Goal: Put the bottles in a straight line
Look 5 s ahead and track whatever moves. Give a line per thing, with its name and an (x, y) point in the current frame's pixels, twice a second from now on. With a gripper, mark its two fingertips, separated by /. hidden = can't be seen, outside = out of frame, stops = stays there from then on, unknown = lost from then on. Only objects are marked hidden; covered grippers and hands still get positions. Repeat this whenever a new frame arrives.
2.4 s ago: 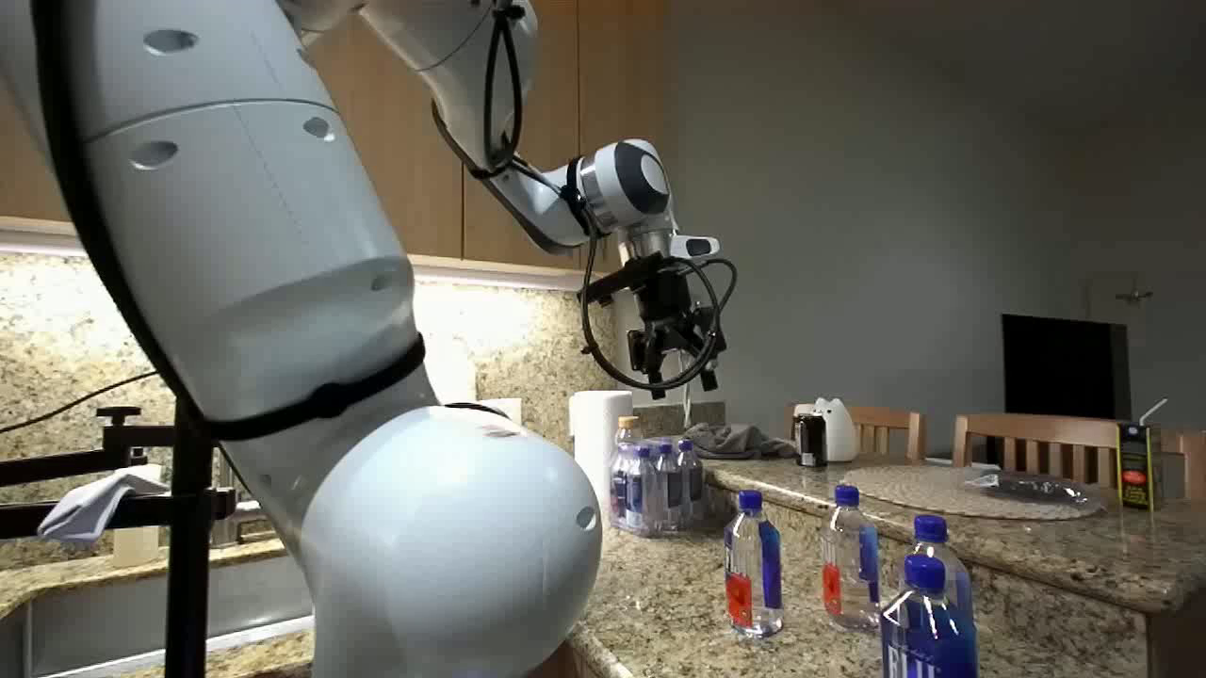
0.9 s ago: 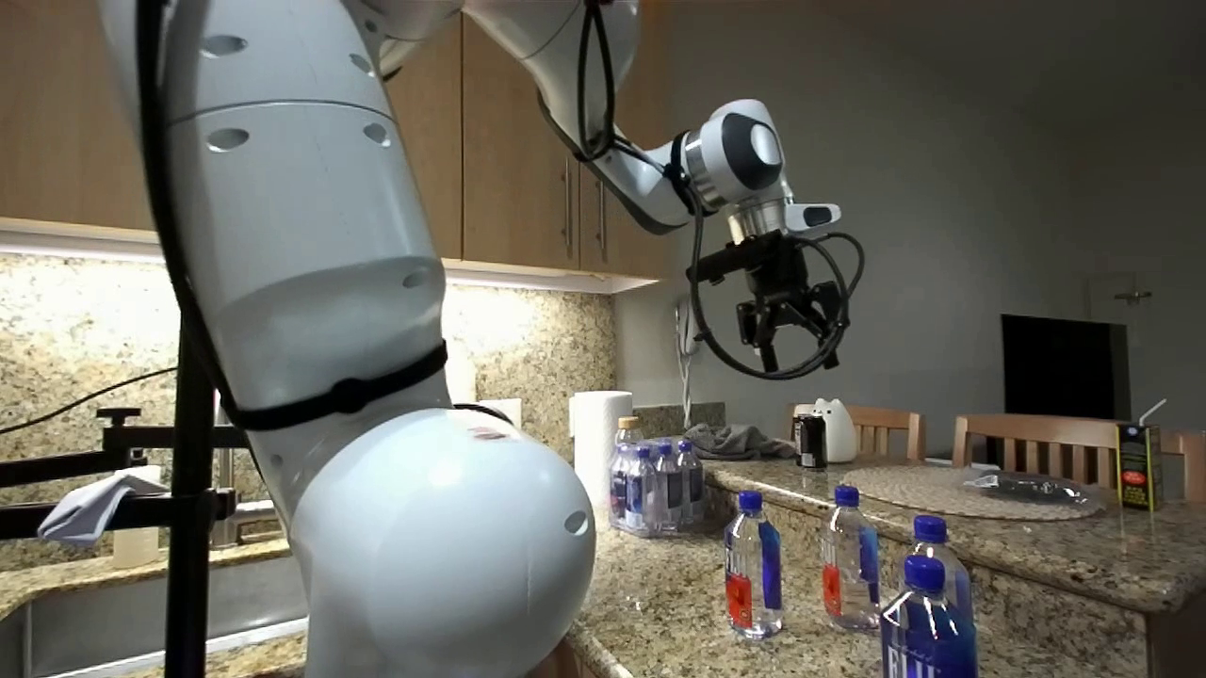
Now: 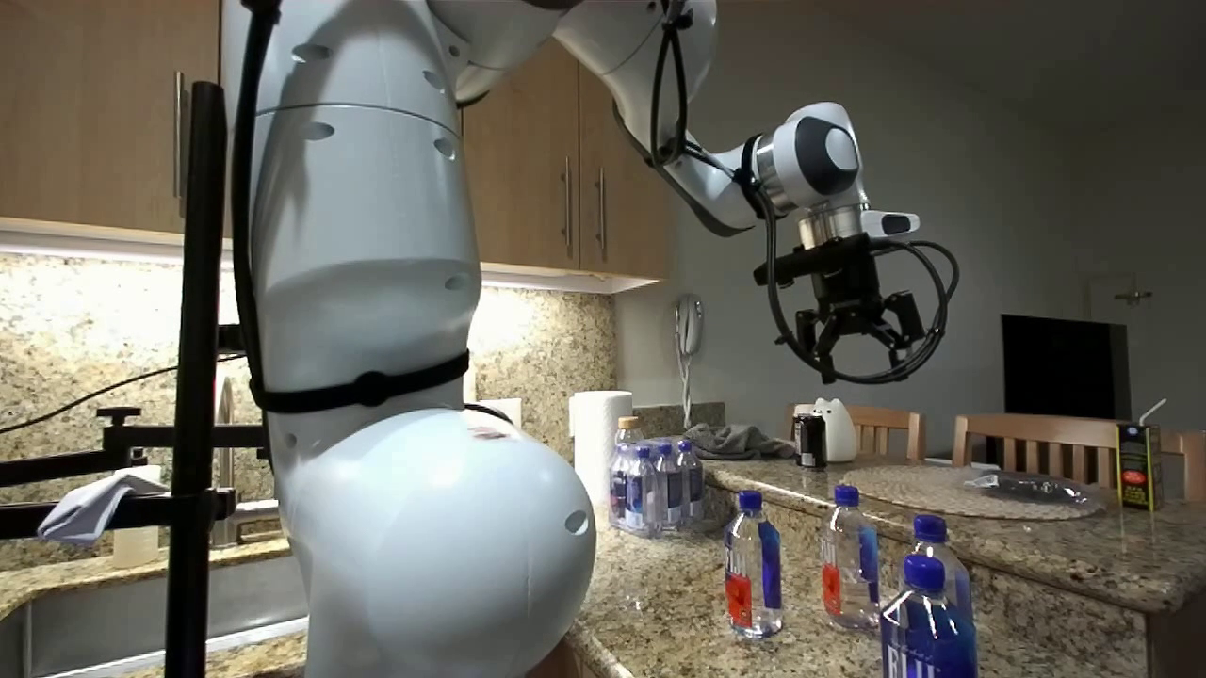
Fiji water bottle with blue cap: (931, 606) (931, 606) (931, 606) (931, 606) (931, 606) (931, 606) (931, 606) (930, 597) (928, 569) (913, 564) (895, 567)
gripper: (900, 380)/(834, 384) (918, 391)/(860, 390) (909, 418)/(876, 410) (925, 438)/(908, 425) (930, 471)/(912, 454) (939, 508)/(920, 491) (941, 540)/(924, 523) (935, 547)/(927, 538) (931, 512)/(919, 505) (916, 489)/(895, 484) (908, 486)/(884, 481)

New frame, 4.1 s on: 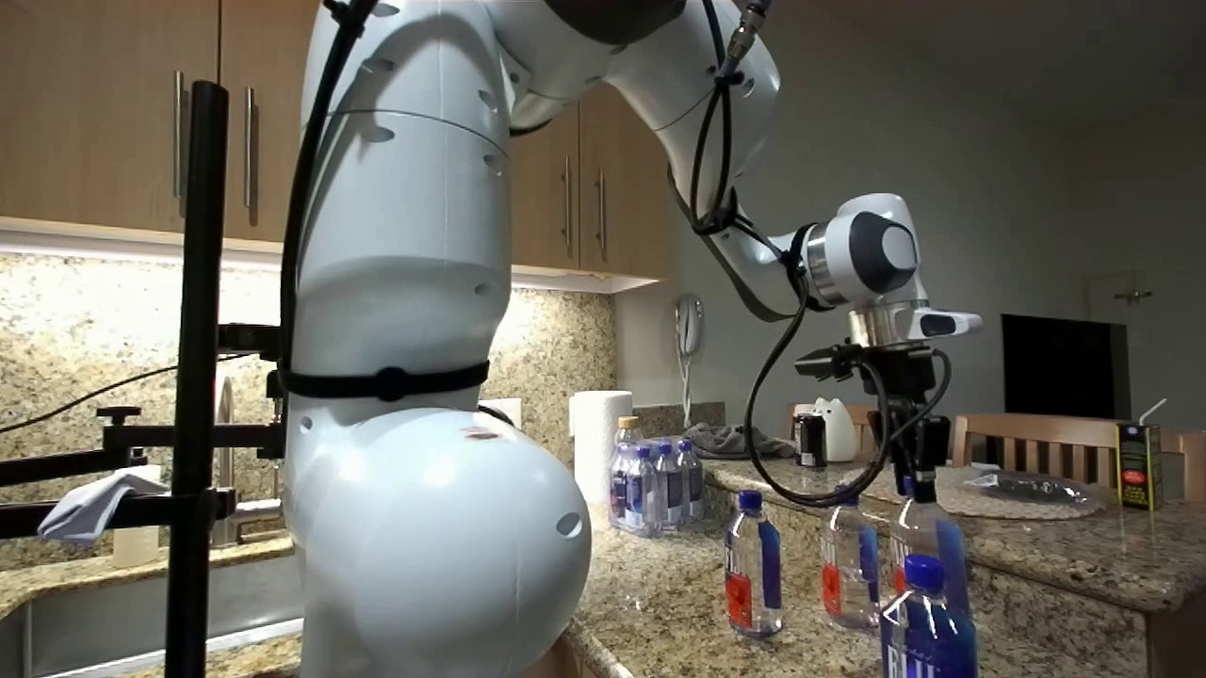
Fiji water bottle with blue cap: (927, 561) (909, 564) (890, 568) (870, 572) (847, 585) (847, 602) (854, 625) stops
gripper: (927, 503)/(912, 496) (911, 486)/(888, 481) (908, 487)/(884, 482) (879, 509)/(856, 503) (854, 526)/(831, 520) (855, 541)/(830, 534) (870, 557)/(841, 549) stops

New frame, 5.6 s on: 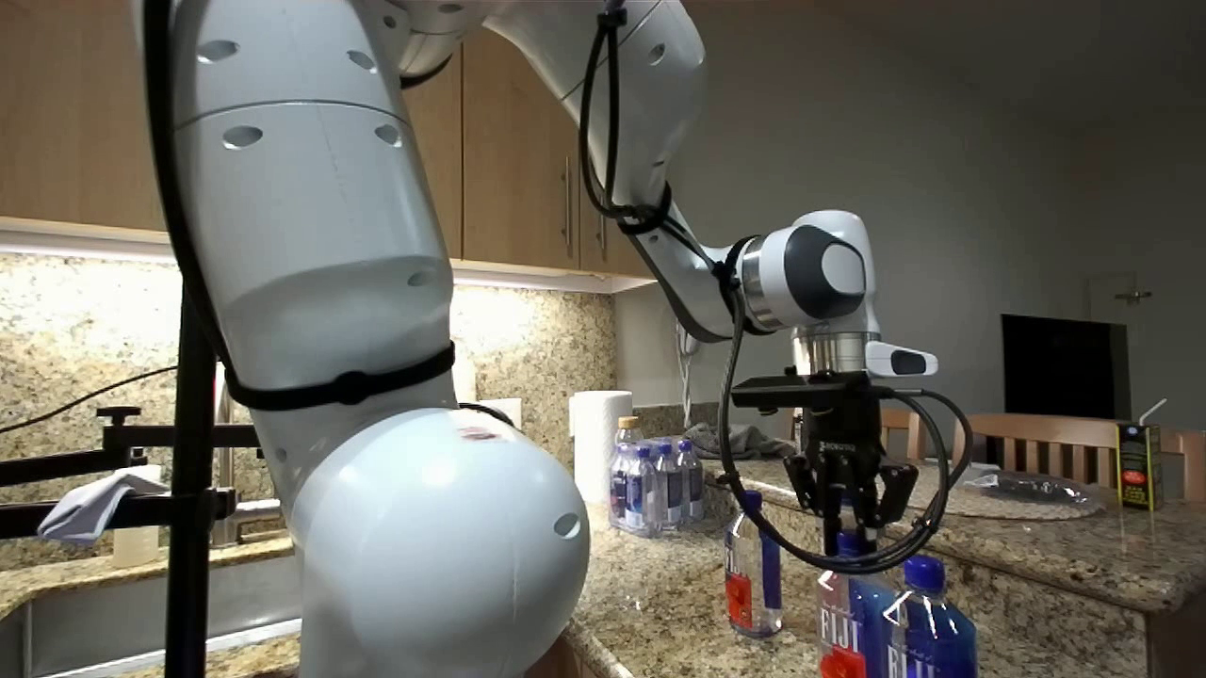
gripper: (868, 564)/(839, 557) (865, 567)/(836, 559) (866, 569)/(837, 561) (878, 579)/(830, 565) (891, 574)/(814, 550) (905, 512)/(836, 492) (879, 487)/(824, 469) (865, 498)/(832, 479) (851, 507)/(821, 489) (856, 511)/(827, 496) (850, 518)/(835, 510)

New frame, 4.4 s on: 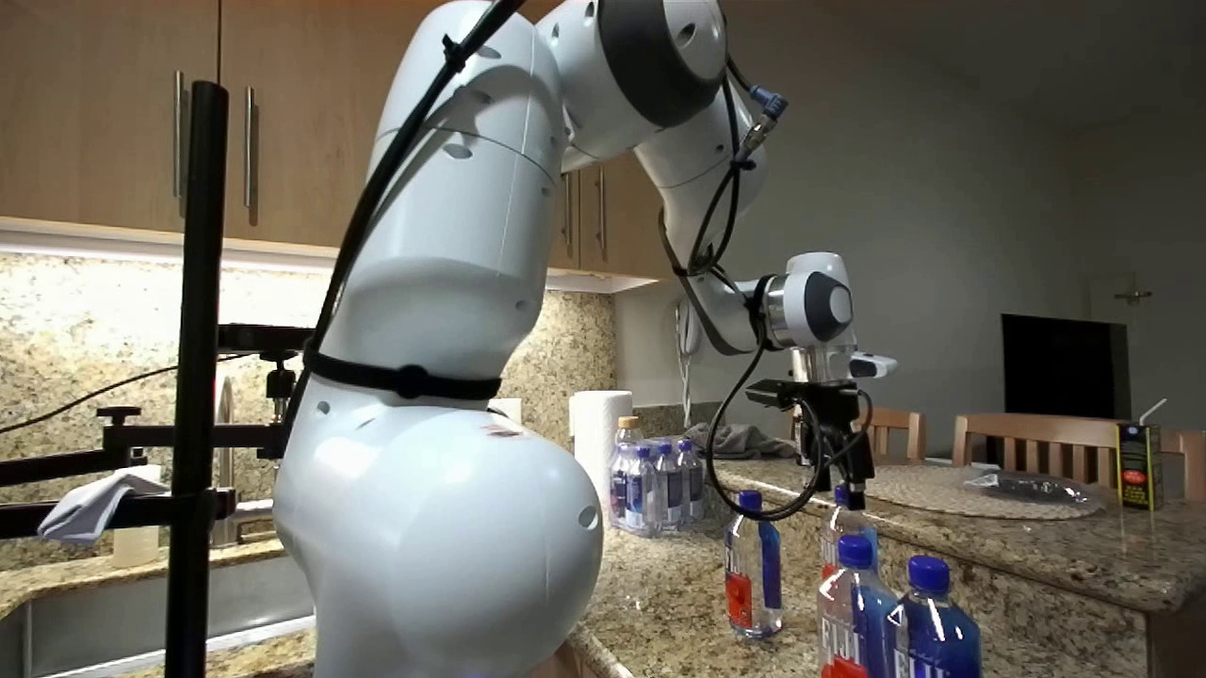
Fiji water bottle with blue cap: (850, 563) (857, 564) (865, 565) (866, 565) (865, 565) (866, 565) (869, 565) (867, 565) (865, 565) (867, 565) (876, 563)
gripper: (856, 509)/(826, 493) (851, 518)/(833, 509) (846, 516)/(843, 515) (851, 508)/(836, 503) (879, 495)/(837, 485) (889, 501)/(848, 491) (871, 504)/(853, 500) (877, 506)/(845, 498) (890, 514)/(836, 501) (880, 522)/(846, 513) (864, 516)/(858, 514)

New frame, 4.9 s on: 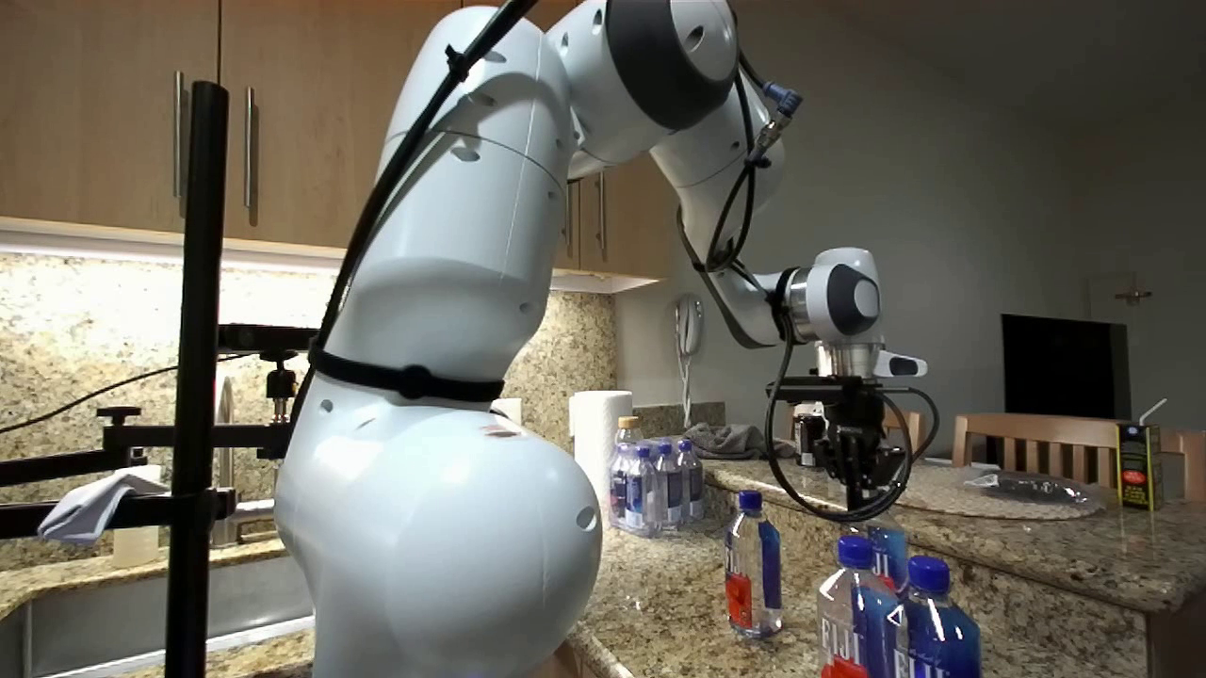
Fiji water bottle with blue cap: (876, 563) (877, 564) (878, 566) (878, 567) (876, 567) (872, 562) (861, 539) (843, 516) (810, 505) (810, 513) (807, 545)
gripper: (867, 517)/(857, 514) (873, 515)/(853, 510) (907, 503)/(853, 494) (918, 505)/(847, 495) (896, 511)/(853, 505) (888, 509)/(862, 505) (885, 496)/(861, 492) (845, 468)/(824, 465) (805, 441)/(787, 438) (808, 451)/(790, 448) (815, 482)/(796, 477)

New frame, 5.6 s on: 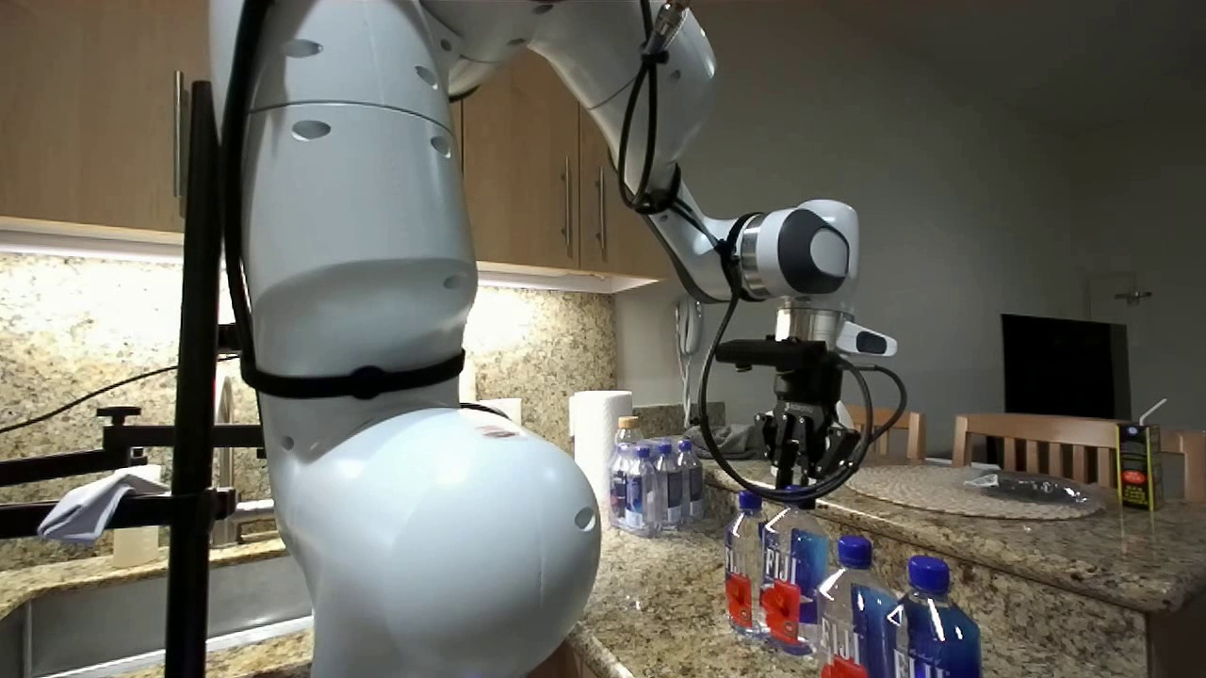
Fiji water bottle with blue cap: (793, 574) (797, 587) (801, 600) (805, 610) stops
gripper: (806, 509)/(786, 502) (803, 526)/(782, 518) (818, 539)/(795, 532) (813, 540)/(790, 533) (813, 542)/(786, 534) (828, 542)/(771, 525) (838, 498)/(776, 483) (805, 462)/(751, 446) (777, 462)/(726, 446) (747, 493)/(708, 475) (751, 499)/(725, 485)

